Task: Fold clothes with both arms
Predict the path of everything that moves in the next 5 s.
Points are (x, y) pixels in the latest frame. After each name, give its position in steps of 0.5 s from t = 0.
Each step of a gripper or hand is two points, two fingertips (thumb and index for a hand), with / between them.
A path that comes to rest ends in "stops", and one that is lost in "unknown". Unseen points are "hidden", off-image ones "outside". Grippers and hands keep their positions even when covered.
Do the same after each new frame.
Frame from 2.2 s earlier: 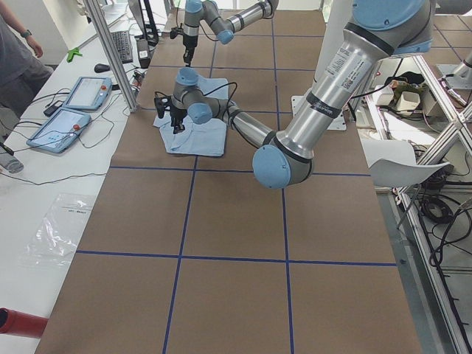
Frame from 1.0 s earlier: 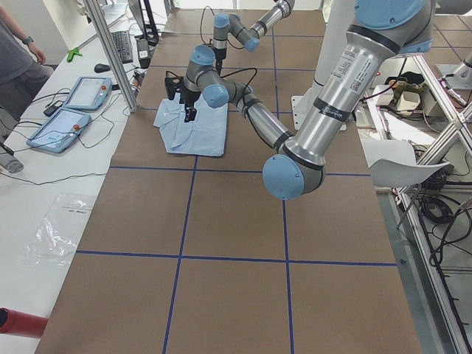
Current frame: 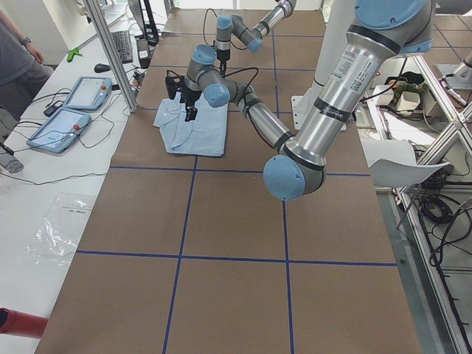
light blue shirt: (195, 117) (206, 111) (216, 106) (227, 101) (236, 98) (246, 94) stops
robot's left gripper: (187, 121)/(182, 104) (189, 118)/(184, 101) (193, 112)/(188, 96) (196, 107)/(191, 90) (201, 105)/(196, 88) (228, 113)/(223, 98) (245, 128)/(239, 116) (244, 130)/(239, 119) (245, 132)/(240, 123) (245, 131)/(241, 124) (243, 125)/(243, 125)
robot's right gripper: (224, 81)/(224, 81) (233, 77)/(233, 77) (256, 66)/(256, 66) (286, 60)/(286, 60) (298, 64)/(295, 62) (273, 58)/(268, 55) (256, 48)/(252, 45) (253, 48)/(250, 45) stops

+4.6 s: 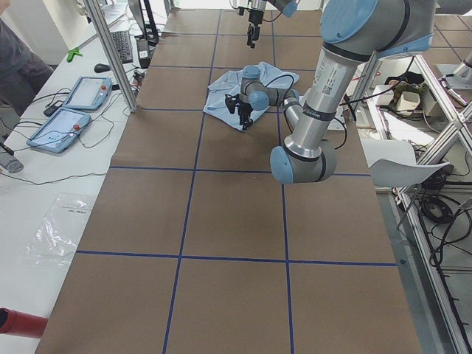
light blue shirt: (246, 94) (242, 96) (238, 97) (233, 99) (222, 103) (218, 105) stops
hand on the left: outside outside outside outside outside outside outside (10, 85)/(11, 90) (31, 72)/(34, 76) (53, 59)/(56, 63) (66, 57)/(70, 60)
hand on the right: outside outside outside (53, 27)/(50, 32) outside outside outside (22, 51)/(25, 56) (37, 51)/(41, 55) (52, 51)/(57, 54) (58, 55)/(61, 59)
robot's left gripper: (245, 131)/(241, 124) (243, 124)/(243, 124) (229, 124)/(229, 124) (200, 117)/(200, 117) (176, 118)/(176, 118) (169, 121)/(169, 119) (171, 123)/(168, 109) (184, 123)/(182, 107) (189, 122)/(188, 107) stops
robot's right gripper: (253, 49)/(249, 46) (252, 49)/(249, 46) (251, 49)/(248, 46) (250, 49)/(247, 46) (249, 50)/(247, 46) (248, 52)/(245, 48) (243, 60)/(240, 56) (244, 77)/(241, 71) (254, 93)/(248, 85) (253, 101)/(247, 92) (254, 101)/(248, 92)

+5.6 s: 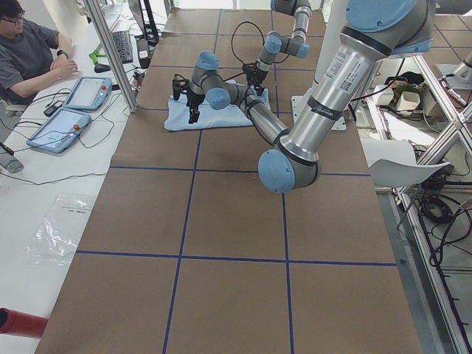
hand on the left: (72, 64)/(77, 69) (66, 60)/(70, 64) (60, 55)/(63, 59) stops
hand on the right: (55, 64)/(54, 70) (58, 68)/(57, 75) (60, 71)/(60, 80) stops
robot's right gripper: (253, 98)/(248, 89) (254, 96)/(248, 87) (257, 96)/(250, 86) (259, 97)/(252, 87) (258, 96)/(252, 86) (257, 90)/(250, 81) (258, 79)/(251, 69) (250, 78)/(243, 68) (242, 89)/(236, 79) (243, 93)/(236, 83) (245, 94)/(238, 84)

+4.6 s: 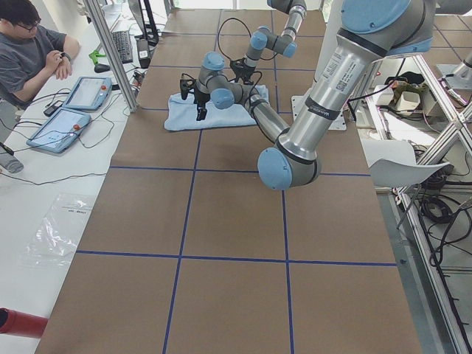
robot's right gripper: (244, 93)/(236, 83) (245, 94)/(238, 83) (243, 92)/(236, 82) (241, 89)/(234, 79) (235, 78)/(228, 68) (228, 76)/(221, 65) (220, 86)/(212, 76) (223, 94)/(215, 83) (224, 95)/(216, 84) (220, 89)/(212, 79) (212, 76)/(205, 66)

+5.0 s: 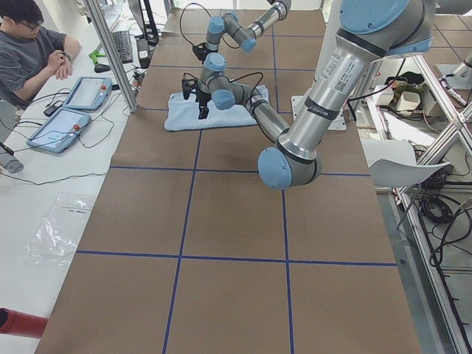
robot's left gripper: (200, 119)/(198, 103) (210, 117)/(207, 102) (235, 109)/(231, 94) (263, 117)/(257, 104) (272, 123)/(267, 111) (273, 124)/(269, 113) (273, 124)/(269, 114) (273, 124)/(269, 115) (270, 118)/(270, 117) (266, 114)/(266, 113) (262, 109)/(262, 109)
robot's right gripper: (212, 76)/(205, 66) (217, 71)/(210, 62) (229, 67)/(223, 60) (237, 67)/(233, 60) (238, 67)/(234, 60) (238, 67)/(235, 60) (239, 67)/(235, 60) (239, 67)/(235, 60) (239, 67)/(235, 60) (239, 67)/(235, 60) (246, 74)/(246, 67)

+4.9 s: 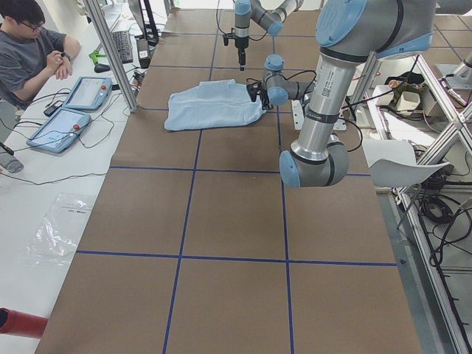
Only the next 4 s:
robot's right gripper: (244, 72)/(243, 65) (254, 84)/(258, 76) (264, 92)/(271, 85) (264, 94)/(271, 86) (262, 97)/(270, 90) (262, 97)/(269, 89) (264, 96)/(268, 92) (266, 94)/(266, 93) (265, 91)/(266, 91)

